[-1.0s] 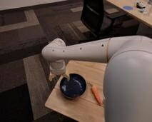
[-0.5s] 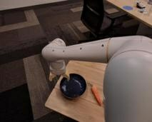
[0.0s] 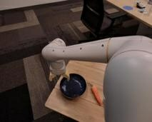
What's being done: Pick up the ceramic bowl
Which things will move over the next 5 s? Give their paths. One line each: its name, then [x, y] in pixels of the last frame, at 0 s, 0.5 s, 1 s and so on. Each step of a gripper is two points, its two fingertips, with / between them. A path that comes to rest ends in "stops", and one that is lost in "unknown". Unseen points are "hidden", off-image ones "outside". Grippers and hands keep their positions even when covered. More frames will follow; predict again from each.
robot's right gripper: [53, 80]/[68, 78] [53, 80]/[68, 78] [53, 80]/[68, 78] [53, 80]/[68, 78] [53, 80]/[68, 78] [53, 80]/[68, 78] [53, 80]/[68, 78] [53, 83]/[68, 81] [54, 84]/[69, 82] [56, 84]/[70, 83] [56, 86]/[70, 85]

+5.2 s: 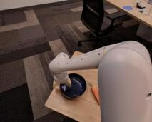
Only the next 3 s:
dark blue ceramic bowl: [73, 86] [73, 86] [73, 86] [74, 85] [77, 81] [79, 77] [78, 76]
robot's right gripper: [56, 87]/[70, 85] [56, 87]/[69, 85] [60, 87]/[67, 86] [63, 84]/[64, 84] [66, 77]/[67, 77] [67, 73]/[68, 73] [67, 72]/[68, 72]

